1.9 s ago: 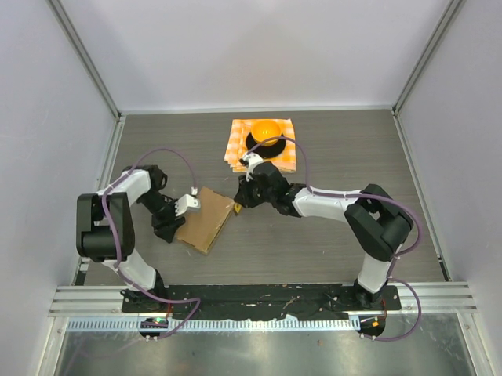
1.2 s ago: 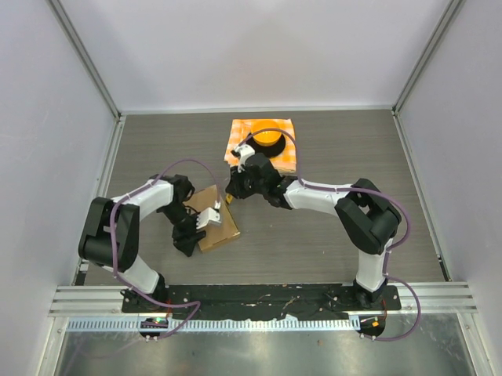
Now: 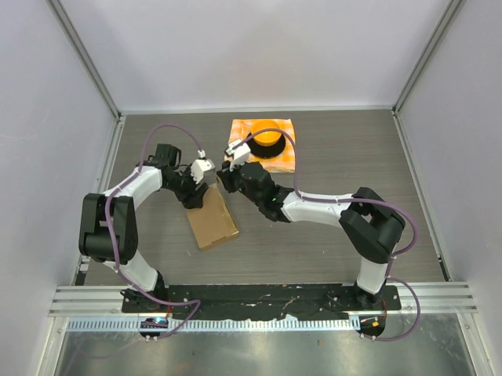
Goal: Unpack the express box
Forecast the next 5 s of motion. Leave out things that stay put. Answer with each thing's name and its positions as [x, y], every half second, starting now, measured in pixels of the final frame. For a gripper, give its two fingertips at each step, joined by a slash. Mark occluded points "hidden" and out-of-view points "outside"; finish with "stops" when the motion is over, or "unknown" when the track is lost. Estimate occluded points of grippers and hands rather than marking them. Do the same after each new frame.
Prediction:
robot's right gripper: [219, 171]/[222, 170] [220, 177]/[223, 176] [220, 177]/[222, 175] [219, 176]/[222, 175] [220, 183]/[223, 182] [221, 185]/[224, 183] [219, 177]/[222, 176] [219, 182]/[222, 181] [218, 180]/[221, 179] stops

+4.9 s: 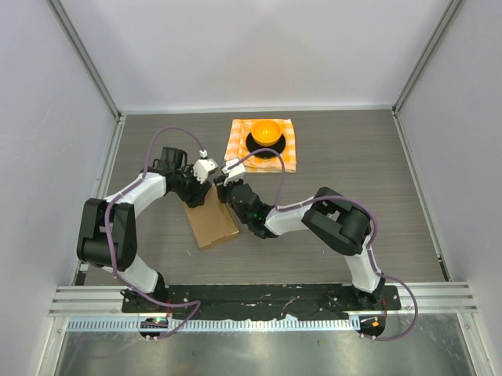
brown cardboard box: [210, 217] [210, 217] [210, 217] [210, 217] [209, 218] [200, 224] stops
robot's right gripper: [215, 179]/[219, 178] [218, 179]/[221, 178] [219, 180]/[222, 178] [219, 182]/[222, 180] [218, 187]/[221, 186] [219, 198]/[222, 196] [219, 201]/[222, 199] stops

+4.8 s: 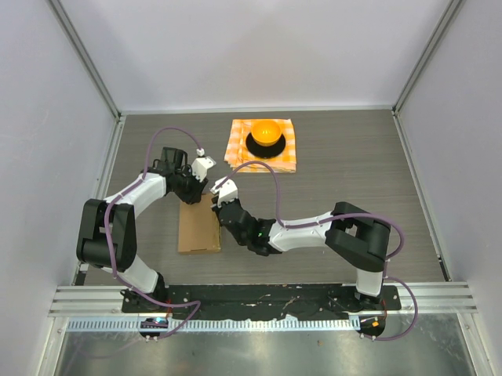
yellow utility knife: hidden hidden hidden hidden hidden [210, 201] [210, 201] [212, 205] [215, 211] [220, 219] [223, 225]
robot's left gripper: [196, 197]/[200, 200] [196, 197]/[200, 200] [195, 197]/[201, 203] [182, 204]/[192, 213] [183, 187]/[194, 197] [190, 196]/[196, 202] [191, 198]/[193, 199] stops
robot's right gripper: [217, 202]/[220, 201] [217, 202]/[220, 201] [217, 206]/[221, 205] [216, 205]/[219, 204] [212, 203]/[215, 201] [209, 202]/[212, 200] [209, 202]/[211, 200] [213, 209]/[215, 207] [217, 217]/[219, 215] [222, 227]/[225, 225] [226, 234]/[229, 232]

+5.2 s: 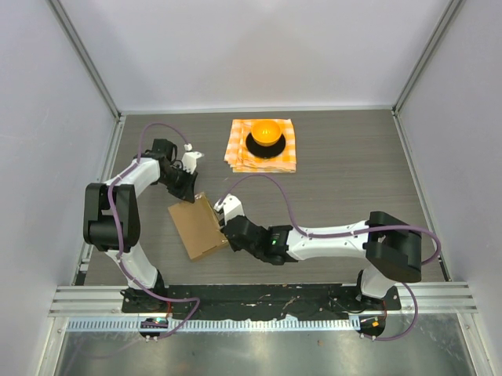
brown cardboard box: [199, 226] [198, 226] [198, 226] [199, 227] [200, 232] [202, 236] [204, 238] [206, 239] [209, 238] stops
yellow utility knife: [224, 226] [213, 221] [210, 211] [211, 207] [219, 218] [225, 227] [228, 229] [232, 231] stops
robot's left gripper: [191, 199]/[193, 200] [190, 200]/[192, 201] [191, 200]/[192, 202] [191, 200]/[192, 201] [192, 204]/[193, 206] [189, 212]/[192, 214] [168, 218]/[182, 227] [165, 238]/[179, 251] [165, 235]/[179, 248] [173, 221]/[186, 235] [175, 220]/[190, 234]
robot's right gripper: [226, 234]/[229, 232] [219, 225]/[222, 223] [210, 211]/[213, 209] [209, 210]/[212, 208] [216, 218]/[218, 216] [222, 230]/[225, 227] [224, 235]/[227, 233] [226, 234]/[229, 232] [233, 228]/[237, 227] stops

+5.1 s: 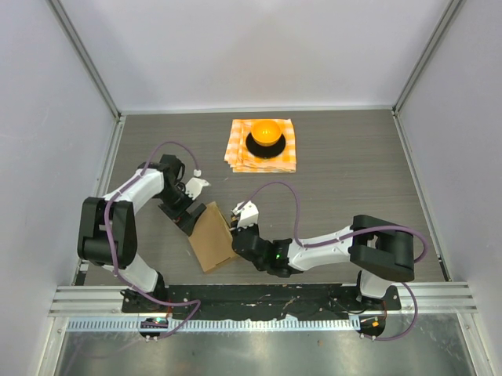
yellow utility knife: [233, 228] [234, 225] [238, 221] [240, 222] [248, 220] [272, 207] [278, 207] stops
robot's right gripper: [233, 229]/[236, 228] [233, 226]/[236, 225] [235, 219]/[238, 219] [236, 220]/[239, 221] [240, 222]/[243, 222] [272, 202]/[282, 204] [244, 207]/[255, 202] [219, 219]/[226, 213] [217, 220]/[223, 215] [219, 219]/[224, 215] [224, 221]/[228, 217]

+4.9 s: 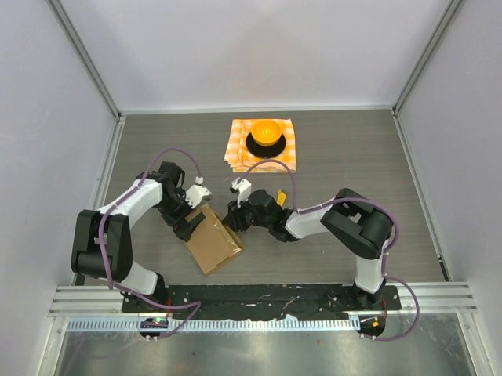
brown cardboard box: [212, 239] [212, 239] [202, 239] [208, 243] [211, 241] [211, 242] [203, 241] [201, 239] stops
robot's left gripper: [174, 222]/[187, 239] [174, 222]/[188, 240] [171, 225]/[184, 243] [176, 227]/[187, 246] [177, 222]/[188, 240] [179, 226]/[188, 243] [177, 225]/[185, 242] [187, 214]/[194, 227] [176, 193]/[190, 203] [181, 188]/[197, 200] [185, 194]/[199, 209]
robot's right gripper: [224, 221]/[228, 217] [221, 223]/[226, 218] [209, 217]/[210, 217] [221, 225]/[221, 225] [220, 222]/[220, 222] [220, 225]/[225, 222] [213, 222]/[219, 217] [214, 224]/[219, 220] stops

